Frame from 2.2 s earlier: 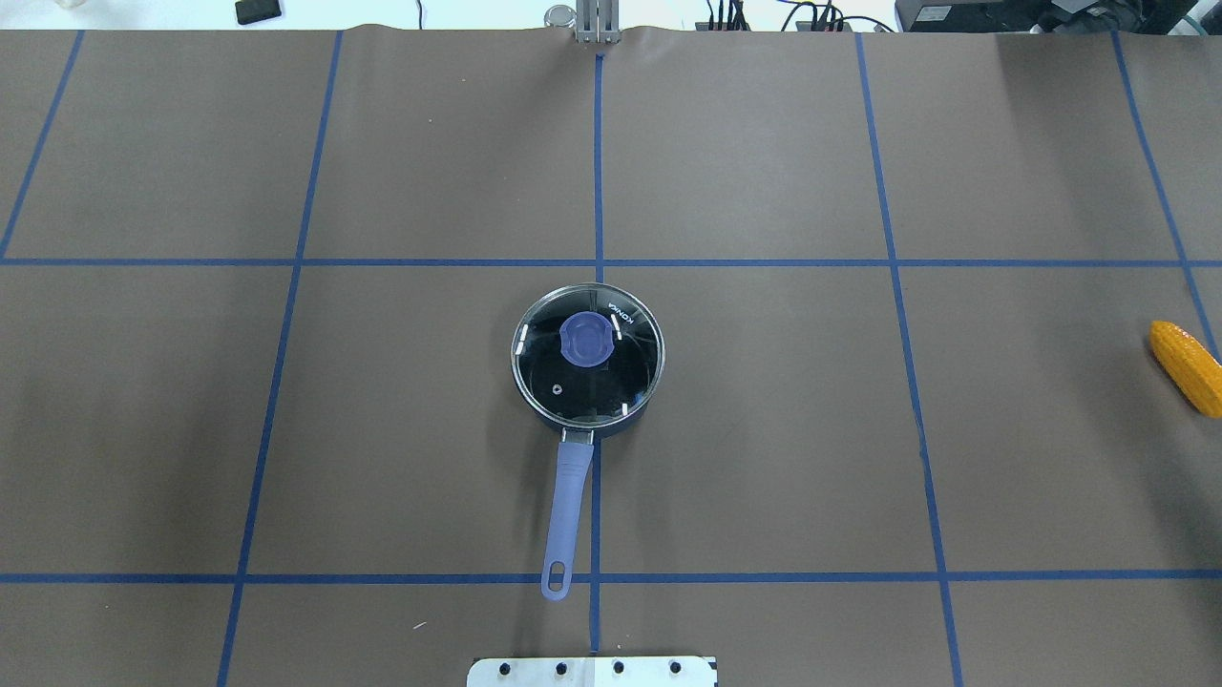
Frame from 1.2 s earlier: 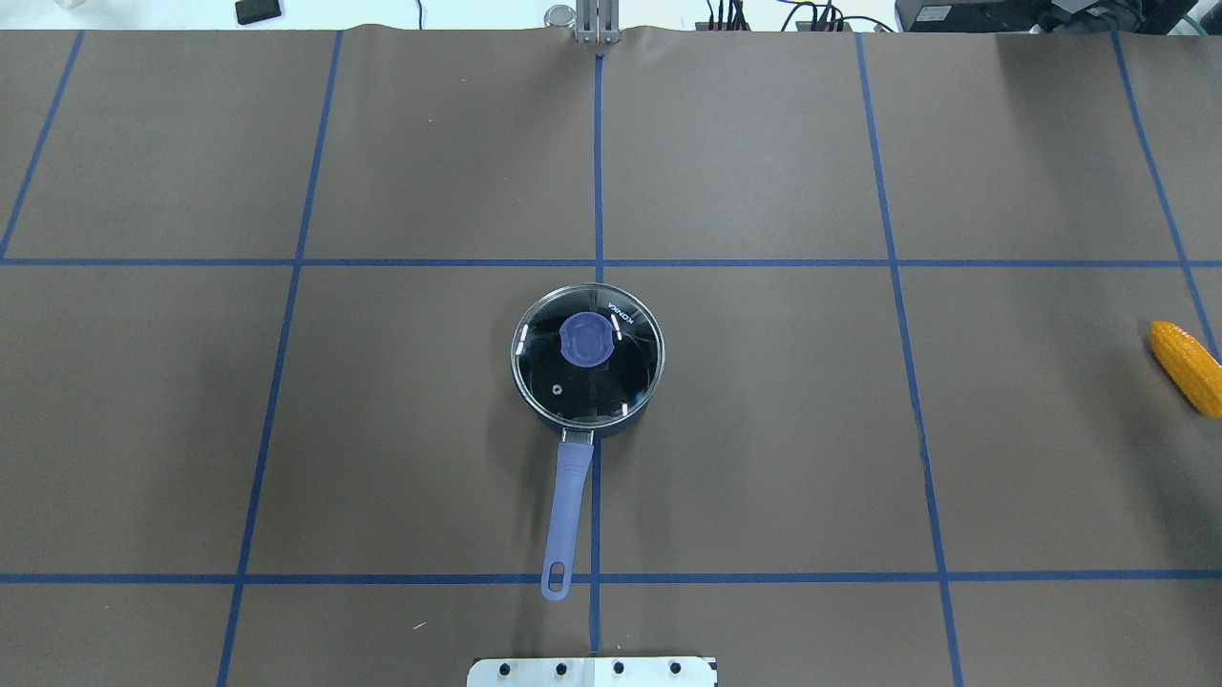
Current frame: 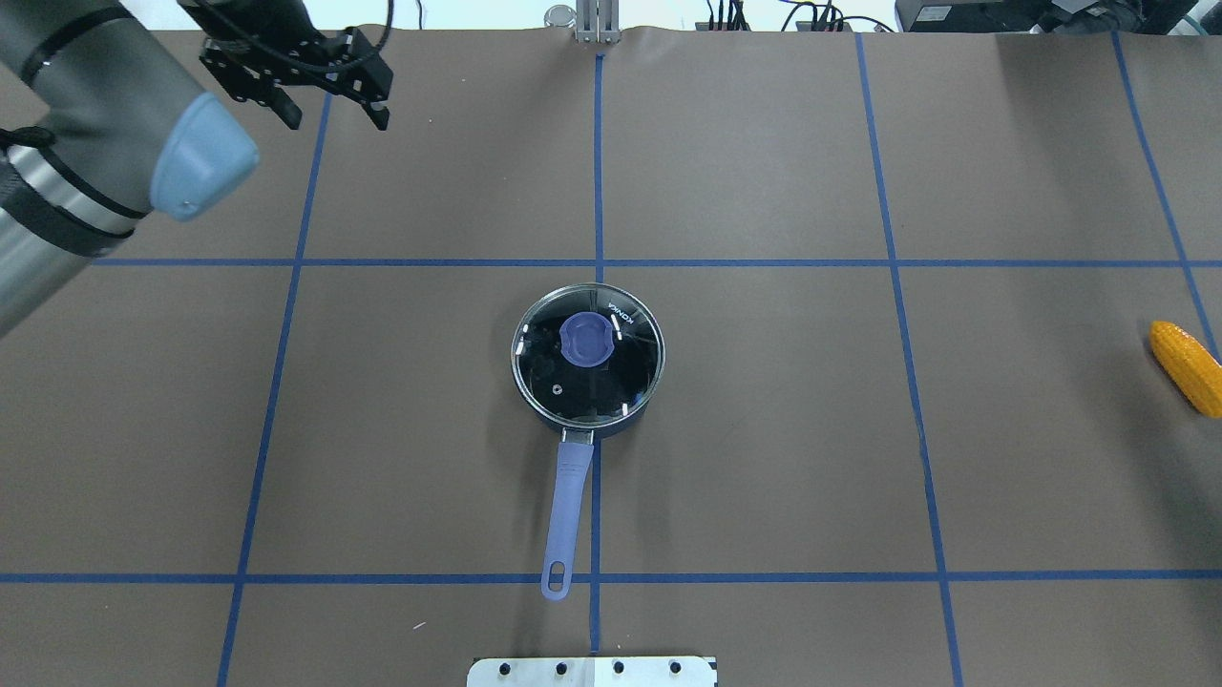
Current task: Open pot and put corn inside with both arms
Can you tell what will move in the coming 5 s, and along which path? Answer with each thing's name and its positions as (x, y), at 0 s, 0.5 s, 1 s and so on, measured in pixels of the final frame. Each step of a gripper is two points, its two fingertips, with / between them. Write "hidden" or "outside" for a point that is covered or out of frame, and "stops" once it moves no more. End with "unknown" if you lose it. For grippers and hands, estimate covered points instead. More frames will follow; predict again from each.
robot's left gripper: (299, 121)/(379, 122) (412, 156)/(491, 161) (462, 192)/(541, 201) (499, 223)/(578, 234) (512, 237)/(590, 249) (512, 238)/(591, 251) (510, 240)/(589, 252) (507, 242)/(585, 254) stops
robot's right gripper: outside (1217, 309)/outside (1194, 324)/outside (1192, 334)/outside (1182, 343)/outside (1171, 363)/outside (1176, 380)/outside (1178, 388)/outside (1180, 387)/(1214, 366) (1185, 382)/(1205, 369) (1170, 373)/(1190, 360)

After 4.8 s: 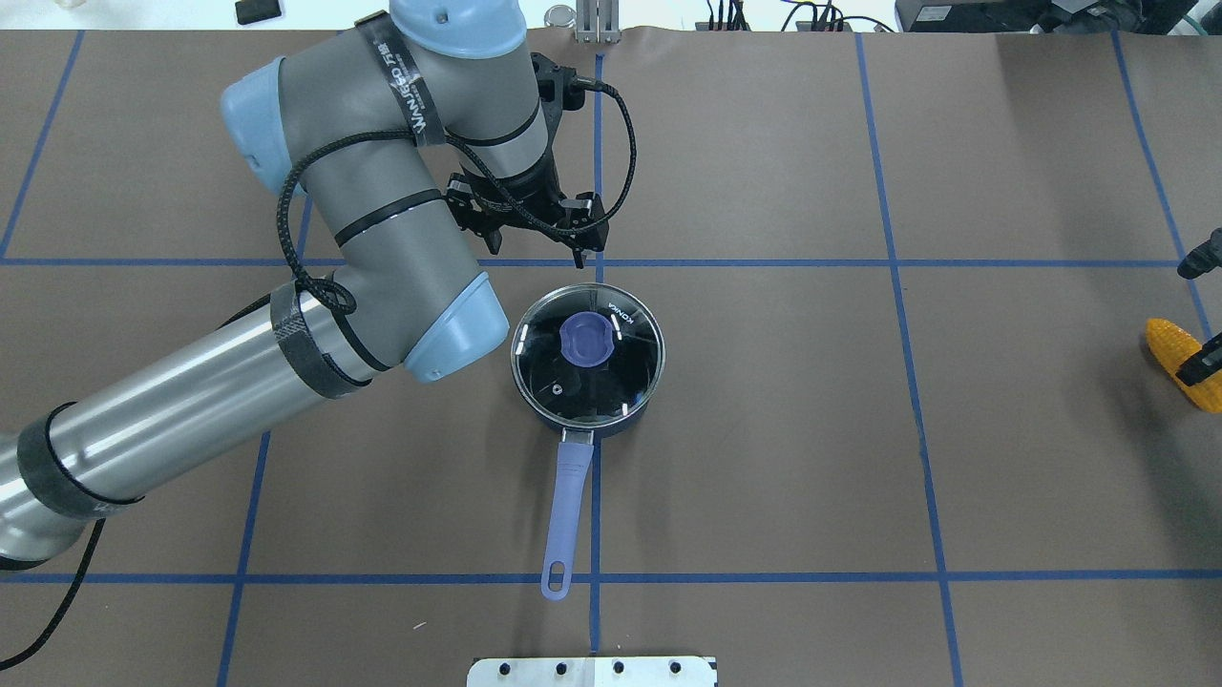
glass lid with blue knob: (588, 355) (588, 355) (588, 355) (588, 355) (588, 355) (588, 355) (588, 351) (552, 320) (490, 279) (362, 244) (286, 234)
yellow corn cob: (1186, 365) (1173, 352) (1155, 323) (1132, 311) (1112, 294) (1068, 289) (1013, 288) (898, 304) (778, 331) (654, 360) (605, 351)
robot's left gripper: (500, 245)/(578, 258) (506, 248)/(584, 261) (529, 287)/(607, 305) (541, 318)/(617, 338) (552, 330)/(622, 348) (561, 333)/(618, 347) (563, 331)/(615, 343) (538, 292)/(591, 304) (442, 247)/(493, 260) (330, 218)/(377, 235) (257, 208)/(303, 227)
robot's right gripper: (1177, 378)/(1197, 364) (1163, 365)/(1182, 352) (1144, 340)/(1164, 326) (1115, 326)/(1135, 313) (1093, 307)/(1114, 295) (1054, 304)/(1076, 293) (1008, 304)/(1030, 294) (901, 310)/(925, 302) (744, 352)/(771, 345) (640, 375)/(669, 369) (592, 362)/(622, 354)

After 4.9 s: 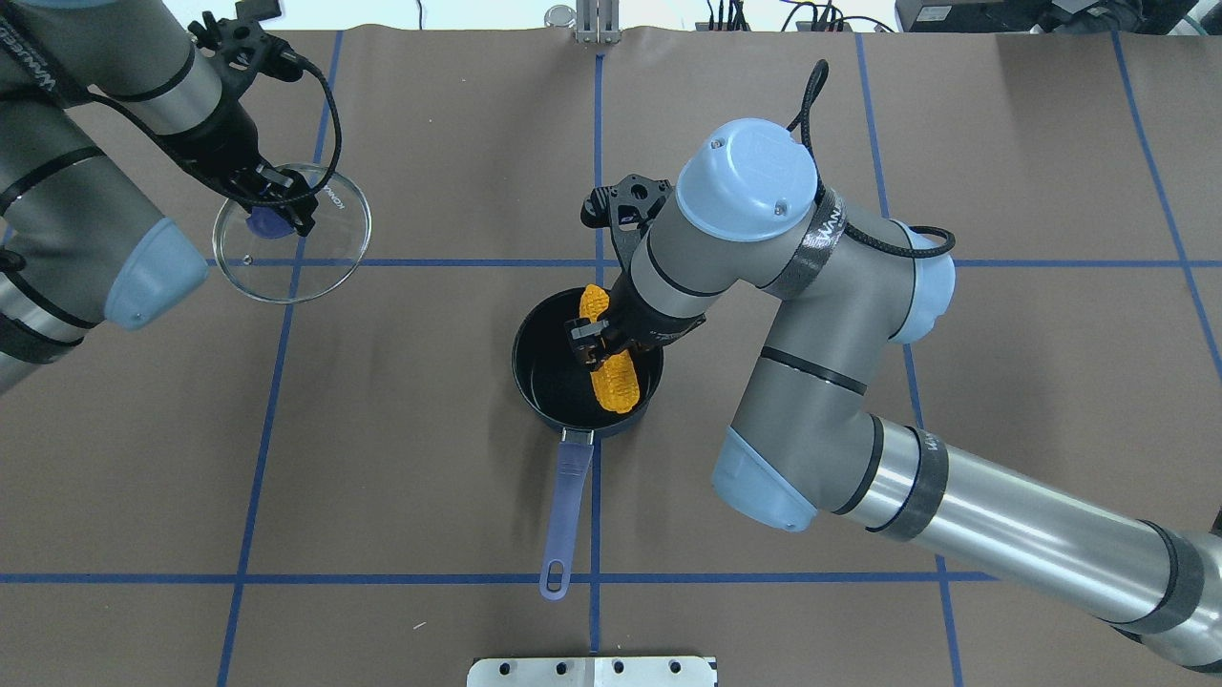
glass lid with blue knob: (292, 233) (235, 245) (182, 257) (185, 279) (188, 295) (194, 299) (199, 305) (209, 311) stops
yellow corn cob: (607, 349) (586, 364) (567, 378) stops
robot's left gripper: (262, 208)/(307, 227) (208, 207)/(251, 229) (148, 233)/(190, 256) (150, 261)/(187, 281) (159, 273)/(195, 291) (164, 275)/(200, 294) (172, 283)/(207, 302) (175, 286)/(210, 305) (167, 276)/(216, 304) (127, 226)/(181, 253) (37, 171)/(99, 196)
robot's right gripper: (595, 362)/(624, 355) (567, 359)/(637, 349) (562, 350)/(638, 339) (572, 336)/(647, 326) (573, 335)/(648, 325) (574, 336)/(649, 325) (576, 336)/(651, 326) (577, 336)/(652, 326) (593, 330)/(667, 321) (712, 270)/(783, 266) (848, 222)/(919, 223)

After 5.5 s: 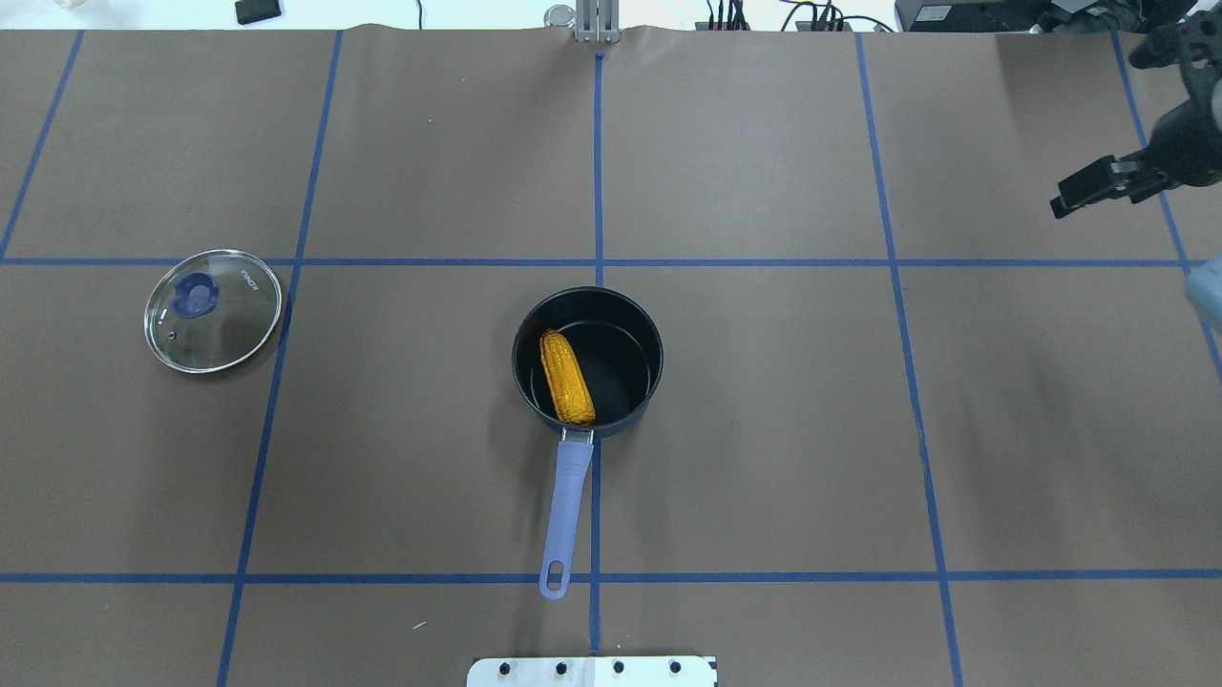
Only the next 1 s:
robot's right gripper: (1046, 210)/(1117, 197) (1187, 222)/outside outside

